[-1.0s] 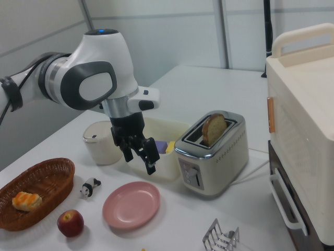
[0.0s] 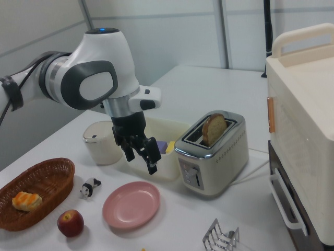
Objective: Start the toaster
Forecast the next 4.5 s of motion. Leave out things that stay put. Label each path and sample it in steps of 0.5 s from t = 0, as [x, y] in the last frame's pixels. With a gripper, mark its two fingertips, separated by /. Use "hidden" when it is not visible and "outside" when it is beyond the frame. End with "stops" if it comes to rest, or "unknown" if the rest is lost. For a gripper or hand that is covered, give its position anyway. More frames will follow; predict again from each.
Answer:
gripper: [153, 172]/[133, 161] [153, 173]/[131, 162] [153, 174]/[131, 163] [152, 174]/[134, 168] [161, 169]/[161, 169] [184, 172]/[184, 172] [196, 182]/[196, 182] [196, 180]/[196, 180] [167, 169]/[164, 168] [160, 167]/[139, 160]

